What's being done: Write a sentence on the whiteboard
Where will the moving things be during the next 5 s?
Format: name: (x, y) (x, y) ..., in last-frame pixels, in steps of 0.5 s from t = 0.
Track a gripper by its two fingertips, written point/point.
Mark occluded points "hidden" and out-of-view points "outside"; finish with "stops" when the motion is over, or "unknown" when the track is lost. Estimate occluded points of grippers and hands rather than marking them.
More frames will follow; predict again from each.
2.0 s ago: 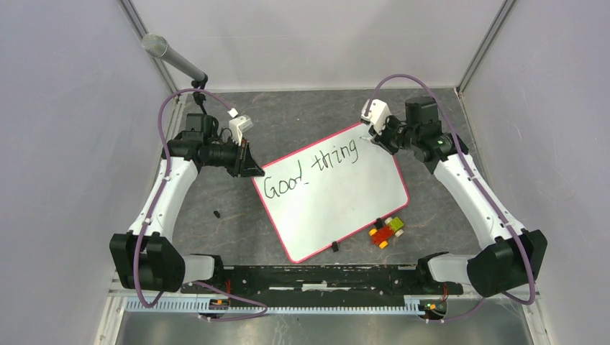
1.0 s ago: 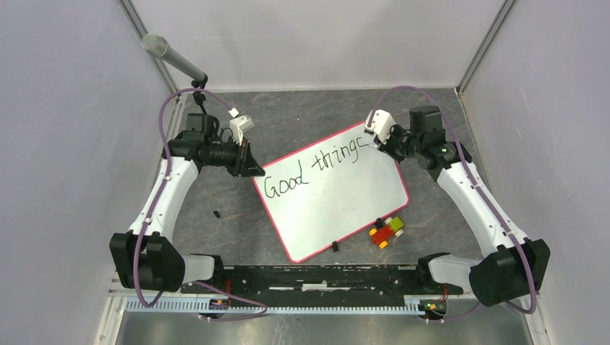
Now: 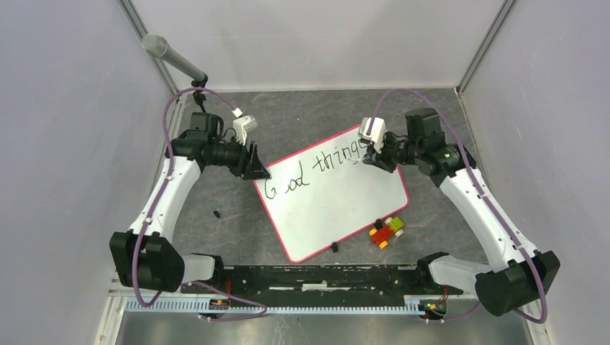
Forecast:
white marker pen: (366, 161) (338, 182) (315, 201) (308, 212) (303, 217) (299, 217) (298, 219) (300, 226) (298, 226) (295, 224) (294, 222)
robot's left gripper: (261, 169)/(269, 175) (259, 182)/(270, 189) (265, 186)/(272, 191) (269, 189)/(271, 190) stops
robot's right gripper: (364, 158)/(364, 157) (334, 182)/(334, 181) (315, 199)/(315, 197) (308, 205)/(308, 204) (301, 219)/(301, 218) (298, 215)/(298, 214) (293, 211)/(293, 210) (297, 218)/(297, 217) (300, 233)/(300, 232) (294, 223)/(294, 221) (296, 220)/(296, 219)

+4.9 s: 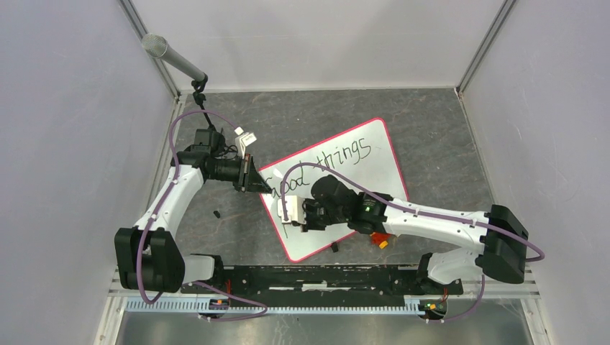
white marker pen: (294, 222) (299, 221) (302, 226) (306, 225) (307, 223) (306, 225) (307, 225) (307, 220) (309, 221) (312, 226) (312, 220)
robot's right gripper: (296, 220)/(295, 219) (300, 217)/(300, 216) (304, 227)/(304, 226) (307, 223)/(307, 222) (307, 217)/(307, 216) (305, 220)/(305, 219) (309, 223)/(309, 222) (309, 218)/(309, 217) (310, 223)/(310, 222) (315, 227)/(315, 225) (315, 219)/(315, 217)

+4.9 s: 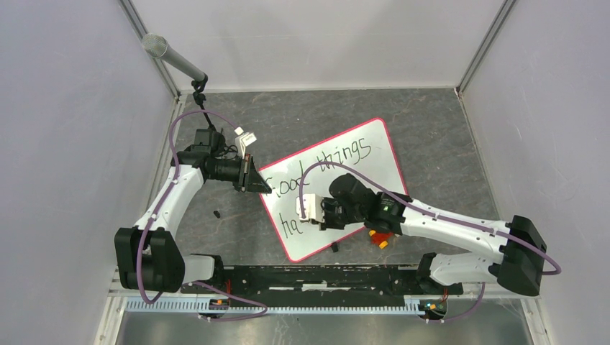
white marker pen: (313, 221) (312, 213) (311, 210) (314, 230) (312, 228) (314, 213) (315, 212) (318, 217) (318, 219) (319, 214) (320, 201)
robot's right gripper: (315, 219)/(315, 218) (314, 214)/(314, 213) (313, 202)/(313, 201) (319, 229)/(319, 227) (312, 225)/(312, 224) (316, 213)/(316, 212) (318, 209)/(318, 208) (319, 220)/(319, 219) (320, 221)/(320, 219) (322, 213)/(322, 212) (322, 198)/(322, 196)

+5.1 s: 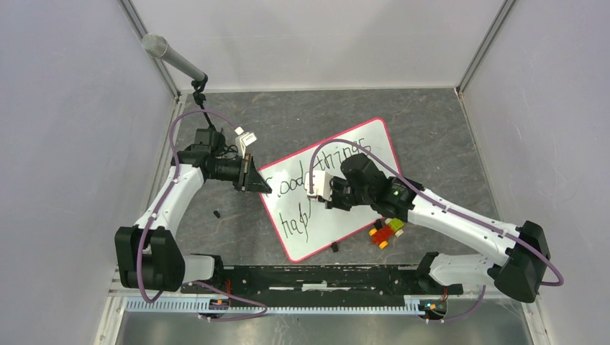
white marker pen: (320, 199) (324, 215) (321, 213) (323, 205) (327, 204) (327, 211) (326, 209) (328, 203) (335, 200) (335, 207) (335, 207)
robot's right gripper: (322, 198)/(322, 197) (328, 224)/(327, 223) (322, 212)/(322, 211) (325, 206)/(325, 205) (329, 205)/(329, 204) (329, 216)/(329, 215) (327, 217)/(327, 216) (327, 207)/(327, 206) (335, 199)/(335, 198) (333, 207)/(333, 206) (336, 207)/(336, 206)

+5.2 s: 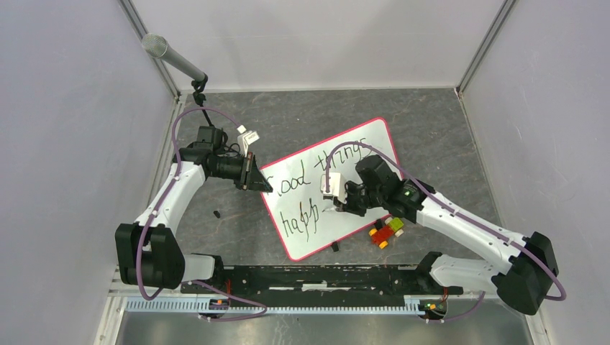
white marker pen: (335, 207) (336, 200) (335, 207) (337, 206) (339, 204) (340, 204) (340, 201) (343, 197) stops
robot's right gripper: (337, 206)/(337, 205) (336, 200)/(337, 199) (335, 209)/(335, 208) (339, 207)/(340, 206) (339, 201)/(339, 200) (341, 207)/(341, 206) (340, 201)/(340, 200) (343, 196)/(343, 195) (346, 205)/(346, 204) (347, 199)/(348, 198) (348, 197)/(348, 196)

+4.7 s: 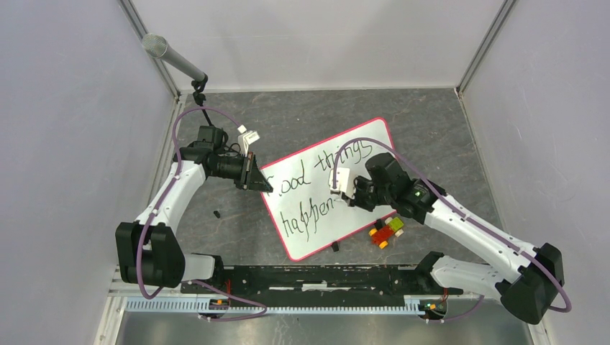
white marker pen: (345, 199) (348, 196) (350, 199) (351, 197) (350, 197) (352, 201) (351, 192) (355, 192) stops
robot's right gripper: (347, 199)/(347, 197) (350, 195)/(350, 193) (350, 199)/(350, 198) (354, 197)/(354, 196) (353, 193)/(353, 192) (355, 201)/(355, 199) (354, 192)/(354, 191) (358, 192)/(358, 191) (360, 197)/(361, 196) (364, 188)/(364, 187) (360, 187)/(361, 186)

